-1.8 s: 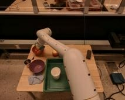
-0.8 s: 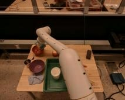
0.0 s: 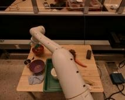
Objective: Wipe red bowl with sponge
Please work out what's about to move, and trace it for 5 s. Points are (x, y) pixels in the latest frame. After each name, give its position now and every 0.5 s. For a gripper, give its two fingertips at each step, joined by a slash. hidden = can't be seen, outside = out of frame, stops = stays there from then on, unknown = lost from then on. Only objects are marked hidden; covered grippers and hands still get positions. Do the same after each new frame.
green sponge: (35, 45) (34, 48) (37, 48) (39, 47) (39, 47) (37, 48) (35, 50) (39, 50) (43, 48) (40, 46) (34, 47)
robot's right gripper: (34, 46)/(34, 46) (33, 49)/(32, 49) (38, 50)/(38, 51) (40, 49)/(40, 49) (37, 48)/(37, 48) (36, 48)/(35, 49) (35, 51)/(35, 52) (39, 52)/(38, 53) (43, 48)/(42, 49) (40, 47)/(39, 47) (35, 49)/(34, 49)

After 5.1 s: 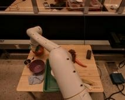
green sponge: (34, 48) (39, 51) (42, 48) (38, 47) (35, 48) (37, 51) (40, 51) (42, 47) (38, 46) (36, 47) (36, 49)
robot's right gripper: (35, 49)/(34, 50) (39, 52)/(39, 53) (42, 49)/(41, 50) (39, 48)/(38, 49) (36, 49)/(36, 49) (36, 53)/(35, 53) (41, 52)/(40, 53) (42, 48)/(42, 48) (38, 48)/(38, 48) (36, 48)/(36, 49) (36, 51)/(36, 52)

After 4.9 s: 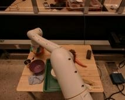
green sponge: (35, 50) (40, 49) (42, 47) (38, 45) (35, 47) (36, 49) (40, 49) (40, 47) (39, 47) (40, 48) (41, 49)
robot's right gripper: (36, 51)/(35, 51) (41, 51)/(41, 51) (42, 48)/(42, 48) (38, 45)/(37, 46) (34, 49)/(34, 50) (36, 51)/(36, 52) (41, 51)/(41, 51) (40, 48)/(40, 48) (36, 48)/(36, 49) (35, 51)/(35, 51) (40, 51)/(40, 51)

